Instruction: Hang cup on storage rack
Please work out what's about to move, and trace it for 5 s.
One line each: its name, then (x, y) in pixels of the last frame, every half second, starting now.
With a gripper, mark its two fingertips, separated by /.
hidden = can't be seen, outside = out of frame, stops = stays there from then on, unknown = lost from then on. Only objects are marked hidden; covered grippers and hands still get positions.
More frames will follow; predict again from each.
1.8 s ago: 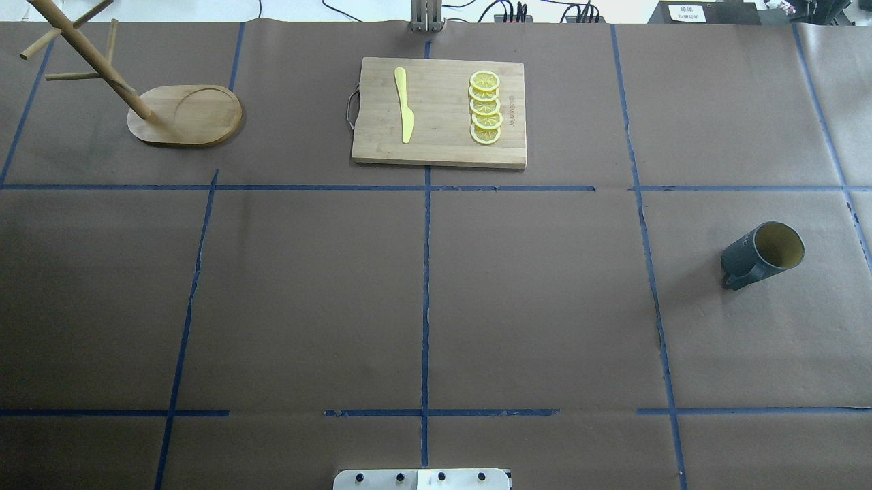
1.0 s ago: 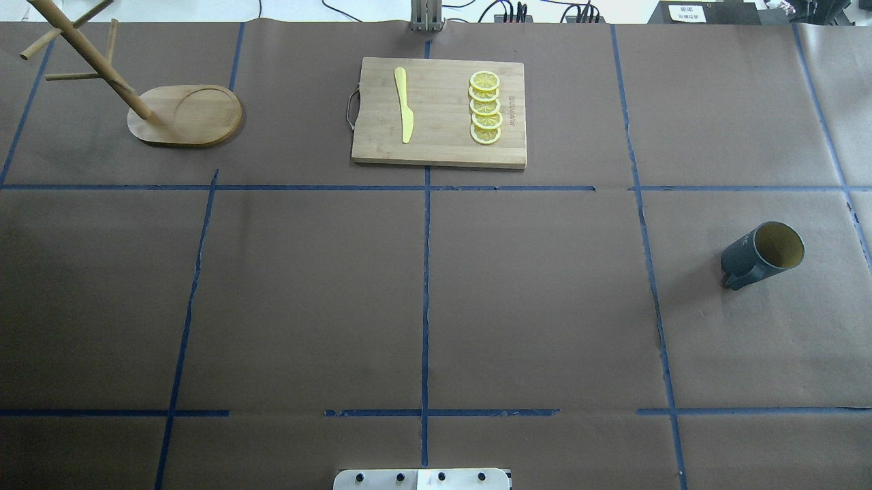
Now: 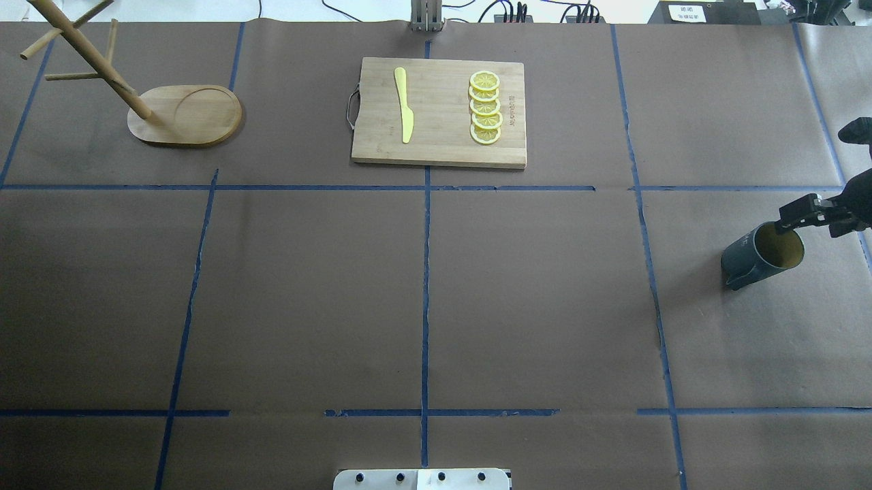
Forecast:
dark teal cup: (762, 255) (762, 255) (764, 256) (757, 260) (728, 243) (655, 215) (522, 208) (446, 227) (420, 255) (418, 273) (418, 274)
robot's right gripper: (784, 229)/(837, 232) (778, 255)/(825, 255) (783, 267)/(810, 267) (781, 267)/(793, 267) (756, 248)/(759, 248) (661, 213)/(664, 214) (541, 222)/(543, 223) (460, 246)/(462, 247) (440, 275)/(441, 277) (435, 291)/(439, 295) (439, 247)/(469, 271)

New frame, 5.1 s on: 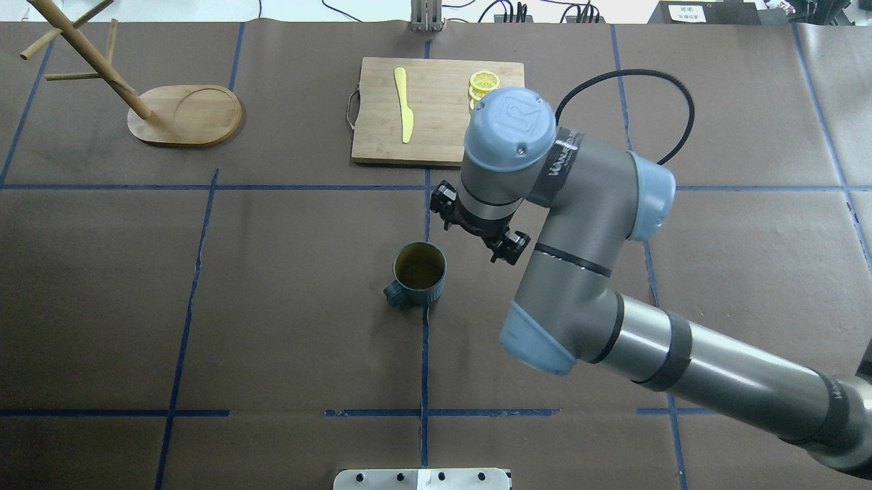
robot's left gripper: outside outside outside outside outside (94, 148)/(126, 178) (229, 196)/(252, 235) (293, 224)/(311, 267) (333, 265)/(352, 308) (357, 287)/(378, 331) (380, 297)/(404, 342)
robot's right gripper: (456, 228)/(497, 255) (599, 169)/(656, 185) (779, 177)/(837, 172) outside outside stops

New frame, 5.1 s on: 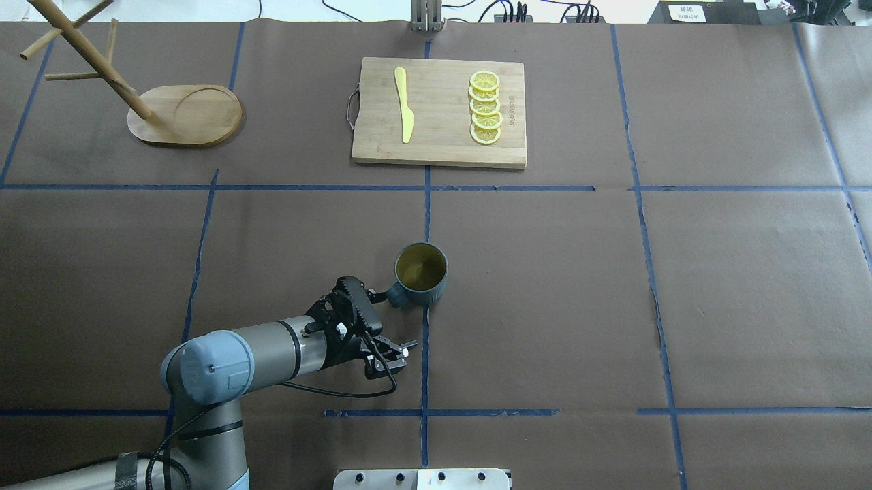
dark teal cup: (420, 274) (421, 274) (421, 274) (421, 274) (422, 274) (424, 270) (418, 249) (397, 208) (361, 143) (290, 61) (239, 14)
robot's left gripper: (387, 299)/(411, 343) (390, 287)/(416, 331) (388, 278)/(415, 320) (387, 277)/(414, 316) (390, 282)/(410, 311) (403, 289)/(410, 299) (401, 276)/(410, 284) (389, 239)/(398, 241) (362, 178)/(368, 172) (303, 87)/(304, 74) (246, 11)/outside

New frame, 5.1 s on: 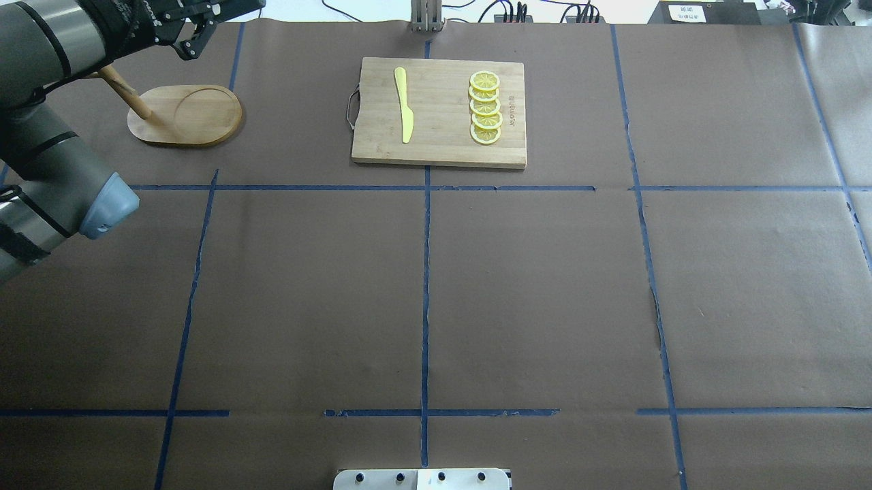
dark teal cup: (226, 3) (174, 3) (148, 5) (135, 8) (122, 13) (114, 18) stops
robot's left gripper: outside outside outside outside outside (106, 7)/outside (107, 16)/(95, 2) (120, 37)/outside (121, 43)/outside (120, 90)/(97, 26) (83, 101)/(93, 62)

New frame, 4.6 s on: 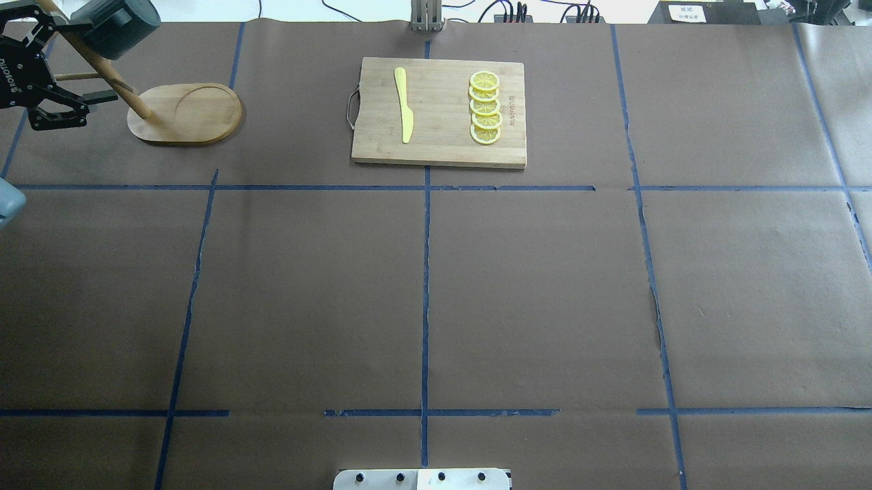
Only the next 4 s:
robot's left gripper: (113, 94)/(97, 32) (81, 102)/(95, 69) (46, 119)/(74, 114) outside/(30, 129) outside outside outside outside outside

